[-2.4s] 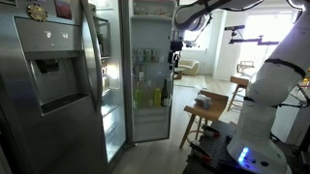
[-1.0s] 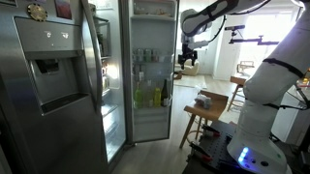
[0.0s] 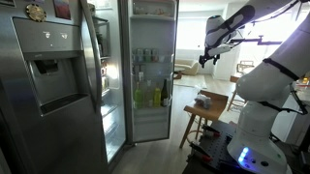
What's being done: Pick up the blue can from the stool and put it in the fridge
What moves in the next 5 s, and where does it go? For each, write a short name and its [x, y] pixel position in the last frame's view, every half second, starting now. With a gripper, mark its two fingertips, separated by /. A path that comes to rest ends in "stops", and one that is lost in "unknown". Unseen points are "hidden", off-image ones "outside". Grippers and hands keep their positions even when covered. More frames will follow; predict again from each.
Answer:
gripper: [213, 65]/[203, 68] [222, 66]/[211, 69] [228, 72]/[217, 75] [228, 79]/[218, 81] [228, 80]/[219, 82] [228, 79]/[218, 80] [227, 82]/[217, 83] [224, 87]/[215, 88] [221, 90]/[212, 90] [216, 92]/[208, 92] [215, 95]/[207, 96]

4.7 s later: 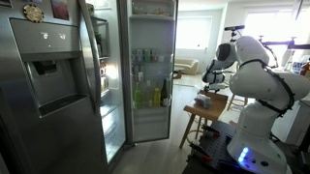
blue can: [207, 103] [207, 103] [207, 103] [207, 103] [207, 103] [207, 103] [207, 103] [206, 101] [205, 98] [204, 96] [203, 93]
gripper: [215, 94]/[207, 94] [215, 96]/[207, 97] [214, 98]/[206, 98] [212, 99]/[204, 99] [211, 100]/[204, 100] [210, 100]/[204, 101] [211, 100]/[205, 100] [210, 98]/[204, 98] [208, 94]/[202, 95] [208, 92]/[201, 93] [206, 89]/[199, 91]

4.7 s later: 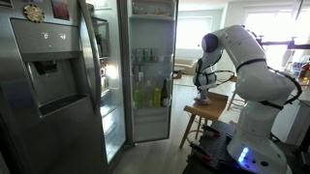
blue can: [203, 95] [202, 92] [202, 87] [201, 86] [199, 84] [195, 83] [189, 79] [181, 73] [173, 67] [167, 63] [164, 58]
gripper: [207, 91]/[201, 92] [206, 88]/[199, 89] [206, 83]/[199, 84] [205, 80]/[198, 81] [205, 80]/[198, 82] [202, 81]/[195, 82] [191, 75]/[184, 76] [181, 69]/[175, 70] [176, 64]/[170, 65] [171, 59]/[165, 61] [168, 55]/[162, 57]

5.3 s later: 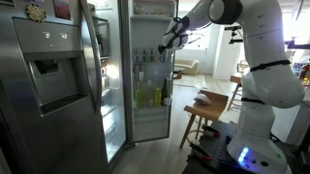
blue can: [164, 55] [164, 49] [166, 44] [169, 44] [170, 46] [169, 47] [168, 50] [167, 53] [165, 54] stops
gripper: [167, 52]/[161, 53] [168, 45]/[161, 47] [169, 39]/[163, 40] [173, 39]/[167, 40] [173, 41]/[167, 42] [173, 43]/[167, 44] [172, 45]/[167, 46] [171, 51]/[166, 52] [168, 52]/[163, 53] [167, 51]/[160, 52] [167, 49]/[160, 50]

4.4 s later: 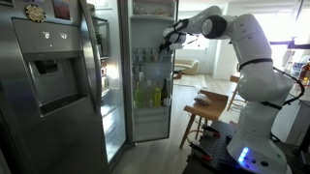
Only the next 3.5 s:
gripper: [167, 51]/[160, 52] [167, 50]/[160, 51] [165, 47]/[158, 49] [159, 46]/[151, 48] [155, 45]/[147, 48] [155, 35]/[146, 38] [159, 26]/[149, 27] [159, 26]/[149, 27]

